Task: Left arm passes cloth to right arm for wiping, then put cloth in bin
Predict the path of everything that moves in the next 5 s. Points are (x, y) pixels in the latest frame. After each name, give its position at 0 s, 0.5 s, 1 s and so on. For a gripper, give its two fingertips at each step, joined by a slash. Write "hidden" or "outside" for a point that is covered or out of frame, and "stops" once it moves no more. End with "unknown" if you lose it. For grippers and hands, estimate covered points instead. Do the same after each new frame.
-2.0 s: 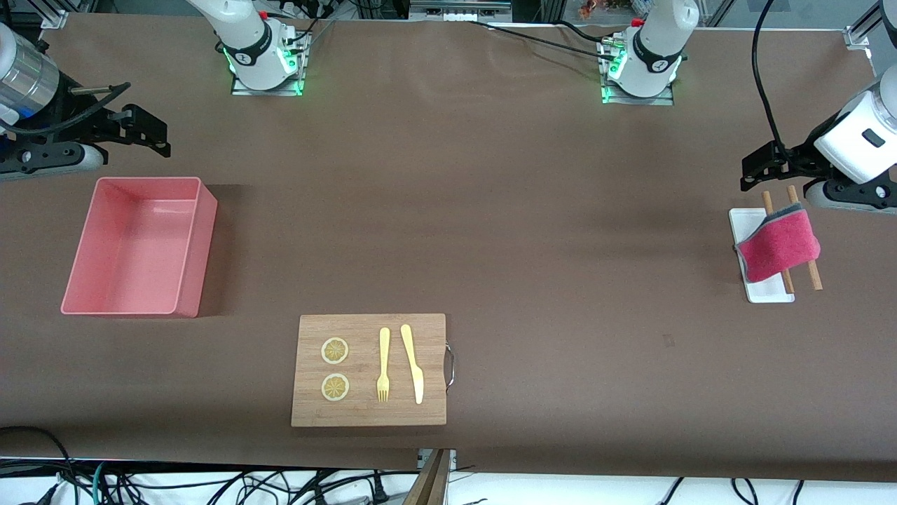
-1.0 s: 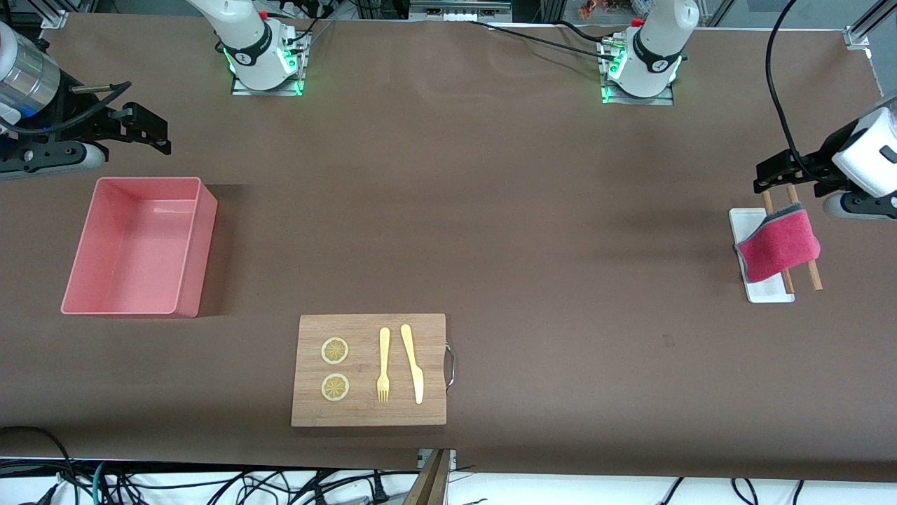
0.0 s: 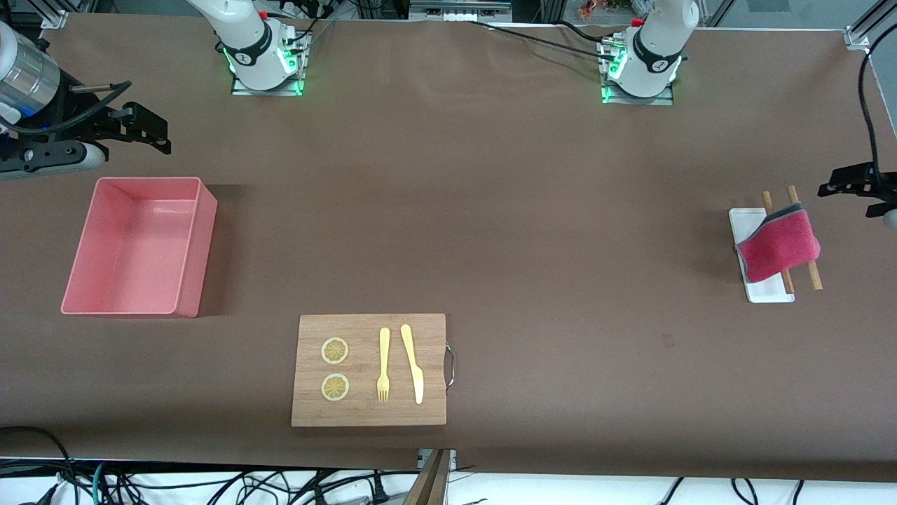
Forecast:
pink and grey cloth: (779, 244) (779, 244) (779, 244) (779, 244) (781, 243) (781, 241) (774, 229) (767, 217) (684, 219) (571, 227) (501, 230)
robot's left gripper: (823, 191)/(867, 211) (831, 194)/(850, 226) (826, 225)/(836, 263) (817, 227)/(825, 264) (807, 240)/(809, 252) (830, 238)/(830, 239) (865, 210)/(865, 211) (814, 183)/(815, 184) (694, 169)/(695, 170) (578, 198)/(578, 198) (481, 193)/(482, 193)
robot's right gripper: (110, 156)/(167, 150) (110, 156)/(167, 149) (110, 156)/(167, 149) (110, 156)/(167, 149) (110, 156)/(167, 149) (110, 156)/(167, 149) (112, 156)/(169, 149) (130, 166)/(184, 159) (222, 174)/(265, 155) (329, 197)/(356, 156) (395, 228)/(412, 180)

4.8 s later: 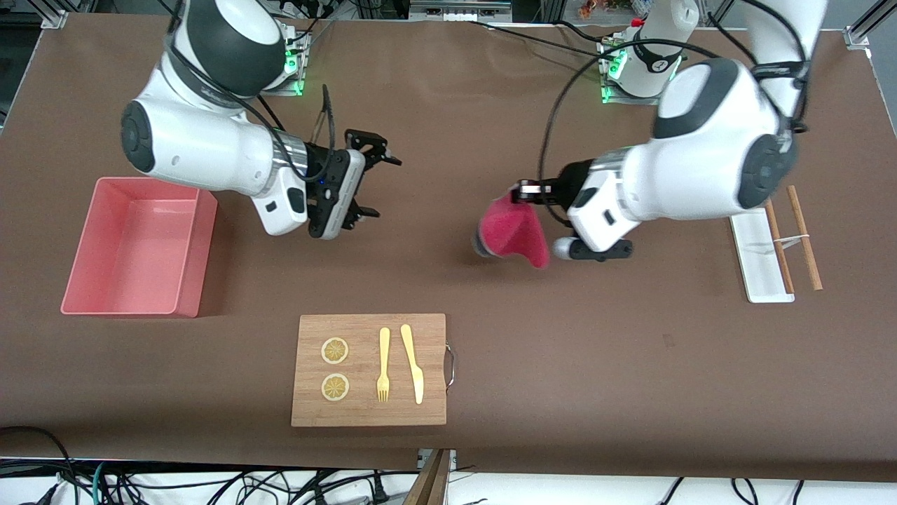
pink and grey cloth: (510, 231) (490, 229) (470, 226) (462, 227) (462, 228) (462, 227) (464, 227) (467, 227) (470, 231) (460, 252) (444, 247)
robot's left gripper: (513, 196)/(514, 196) (470, 196)/(471, 196) (454, 192)/(455, 191) (442, 194)/(443, 194) (444, 197)/(444, 196) (444, 197)/(445, 196) stops
robot's right gripper: (375, 212)/(395, 165) (404, 243)/(415, 193) (411, 260)/(419, 212) (431, 262)/(439, 216) (424, 265)/(431, 219) (431, 266)/(438, 221) (445, 261)/(453, 217) (455, 249)/(459, 229) (456, 242)/(456, 241) (456, 242)/(456, 242) (427, 235)/(427, 235)

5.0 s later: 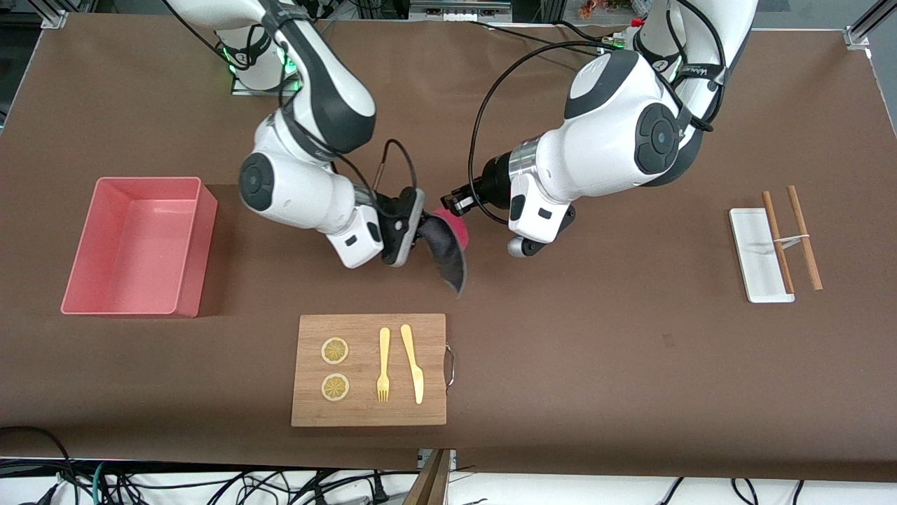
pink and grey cloth: (444, 247) (369, 252) (291, 258) (258, 251) (253, 255) (261, 263) (285, 263) (318, 257) (351, 251) (355, 247) (311, 248)
robot's left gripper: (442, 202)/(452, 196) (453, 209)/(489, 191) (506, 198)/(551, 195) (579, 185)/(630, 191) (679, 193)/(729, 209) (732, 180)/(792, 190) stops
robot's right gripper: (427, 235)/(427, 235) (359, 237)/(360, 236) (269, 232)/(269, 231) (233, 215)/(234, 215) (232, 209)/(232, 209) (251, 230)/(252, 230) (315, 225)/(315, 225) (372, 211)/(373, 211) (396, 209)/(397, 209) (336, 228)/(337, 228) (272, 241)/(273, 241)

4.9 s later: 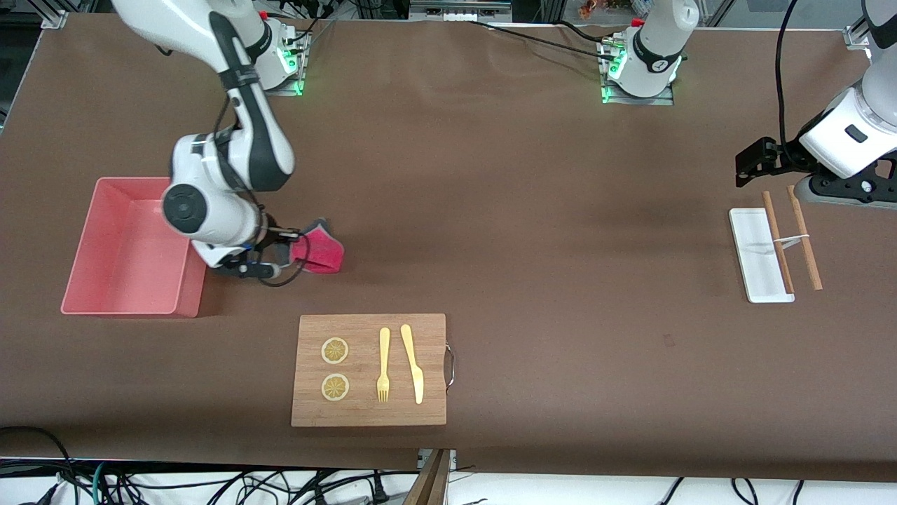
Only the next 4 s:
pink and grey cloth: (318, 248) (271, 247) (225, 245) (183, 241) (156, 230) (129, 219) (131, 224) (165, 251) (165, 254)
robot's right gripper: (283, 239)/(284, 239) (230, 245)/(231, 245) (195, 230)/(195, 230) (145, 200)/(145, 200) (104, 176)/(105, 176) (67, 177)/(68, 177) (75, 177)/(85, 175) (54, 184)/(101, 175) (85, 168)/(139, 162)

